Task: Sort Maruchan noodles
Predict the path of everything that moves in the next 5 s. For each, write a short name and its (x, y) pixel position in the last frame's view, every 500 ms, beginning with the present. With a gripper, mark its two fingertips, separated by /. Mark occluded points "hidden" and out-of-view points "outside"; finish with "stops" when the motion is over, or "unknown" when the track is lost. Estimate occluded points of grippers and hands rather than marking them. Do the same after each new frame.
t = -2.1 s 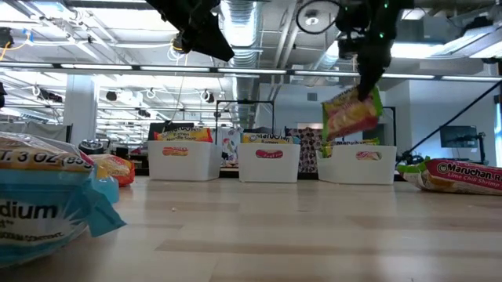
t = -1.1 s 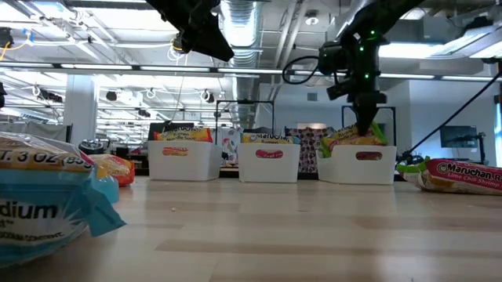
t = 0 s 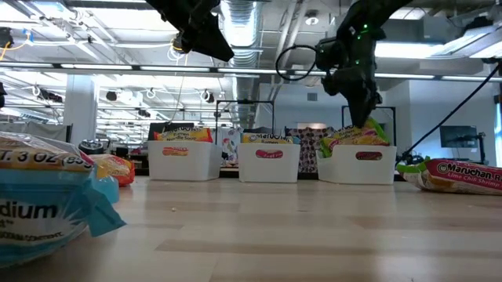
green and pink ramen packet: (357, 141) (357, 145) (356, 148) stops
robot's left gripper: (229, 59)/(232, 56) (229, 59)/(232, 57) (229, 60)/(232, 57) (226, 63)/(230, 60) (198, 83)/(200, 80) (161, 105)/(164, 98) (151, 86)/(151, 72) (130, 85)/(128, 61) (74, 98)/(61, 59) outside outside
robot's right gripper: (354, 124)/(359, 127) (358, 147)/(363, 149) (351, 156)/(357, 157) (351, 135)/(356, 136) (337, 95)/(342, 101) (336, 86)/(340, 93) (334, 81)/(340, 91) (335, 69)/(343, 82) (346, 48)/(354, 65) (346, 34)/(354, 54) (346, 34)/(354, 54)

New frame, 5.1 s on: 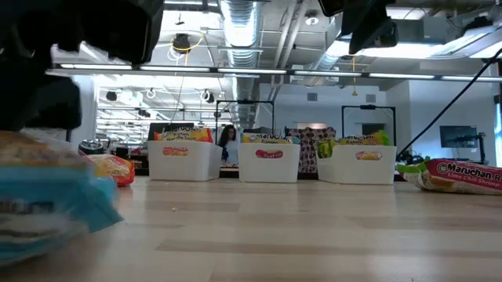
blue beef ramen packet: (34, 195) (65, 192) (95, 189) (135, 185) (177, 180) (173, 181) stops
robot's left gripper: outside outside (34, 226)/(28, 222) (140, 209)/(140, 209) (157, 205)/(157, 205) (169, 182)/(169, 182) (192, 98)/(192, 98) (208, 48)/(208, 36) (212, 77)/(217, 47) (199, 14)/outside (194, 13)/outside
robot's right gripper: (346, 34)/(354, 54) (344, 35)/(351, 55) (339, 32)/(347, 53) (338, 32)/(346, 53) (338, 32)/(346, 52) (338, 33)/(345, 52) (338, 33)/(345, 52) (340, 30)/(347, 49) (350, 29)/(355, 49) (349, 29)/(354, 49) (353, 26)/(358, 46)

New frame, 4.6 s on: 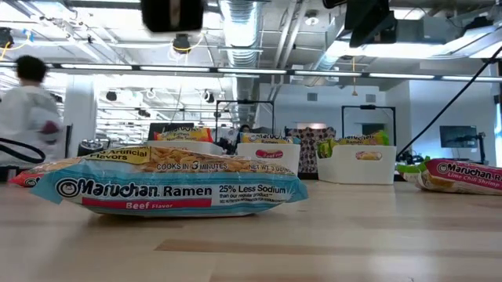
blue beef ramen packet: (169, 182) (169, 182) (169, 182) (185, 183) (211, 182) (216, 176) (211, 172) (223, 170) (237, 169) (253, 173) (257, 175)
robot's left gripper: outside (188, 20)/outside (186, 78)/(191, 55) (188, 145)/(193, 130) (183, 191)/(189, 184) (193, 193)/(193, 193) (211, 166)/(211, 166) (228, 160)/(228, 160) (239, 145)/(239, 145) (253, 131)/(253, 131) (268, 105)/(268, 105)
robot's right gripper: (350, 28)/(355, 48) (353, 26)/(358, 46) (353, 26)/(357, 46) (350, 36)/(355, 55) (353, 41)/(359, 59) (352, 41)/(359, 59) (345, 46)/(353, 63) (334, 59)/(342, 73) (324, 75)/(331, 85) (322, 73)/(327, 86) (322, 81)/(328, 92)

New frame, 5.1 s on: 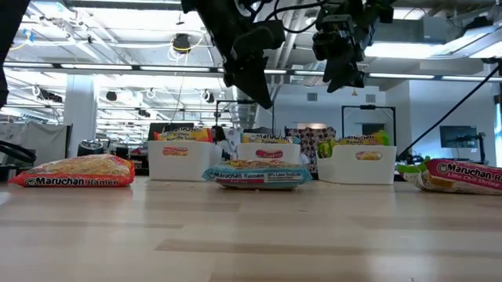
blue beef ramen packet: (257, 175) (257, 175) (257, 175) (257, 175) (254, 175) (246, 175) (246, 172) (258, 133) (267, 120) (271, 133) (273, 139)
robot's left gripper: (268, 106)/(268, 106) (267, 81)/(268, 79) (249, 7)/(249, 5) outside outside stops
robot's right gripper: (323, 81)/(328, 92) (321, 75)/(325, 91) (300, 85)/(304, 103) (258, 91)/(258, 108) (255, 148)/(258, 156) (262, 181)/(267, 183) (262, 183)/(262, 183) (264, 129)/(264, 130) (260, 96)/(260, 95) (273, 132)/(273, 132) (273, 136)/(273, 135)

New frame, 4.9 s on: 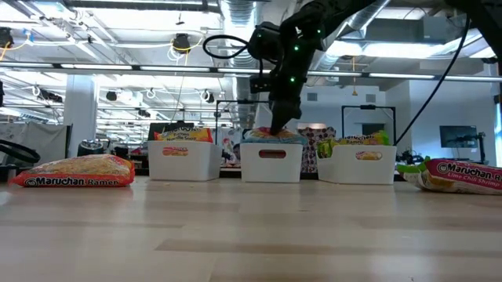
robot's right gripper: (273, 135)/(273, 135) (276, 138)/(276, 135) (281, 119)/(284, 120) (282, 122)/(285, 125) (278, 128)/(282, 132) (278, 140)/(282, 142) (281, 144)/(286, 146) (264, 114)/(270, 117) (280, 134)/(285, 136) (279, 138)/(285, 140) (280, 120)/(285, 123)

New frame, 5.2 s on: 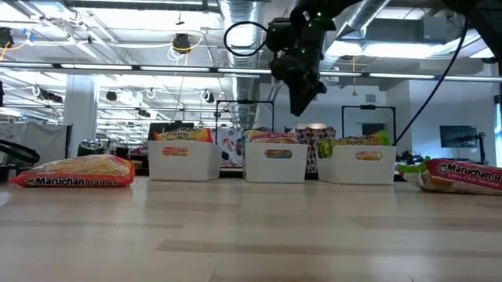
green and pink ramen packet: (460, 176) (460, 176) (460, 176) (460, 176) (460, 176) (459, 177) (456, 177) (455, 177) (430, 153) (372, 101) (351, 105)
robot's left gripper: outside outside outside (119, 6)/(119, 4) (122, 1)/outside outside outside outside outside outside outside
robot's right gripper: (290, 114)/(294, 117) (317, 94)/(322, 97) (362, 64)/(369, 68) (441, 58)/(454, 61) (468, 105)/outside (450, 150)/(486, 151) (445, 172)/(481, 175) (458, 178)/(462, 178) (436, 151)/(436, 151) (378, 98)/(378, 98) (352, 91)/(352, 91)

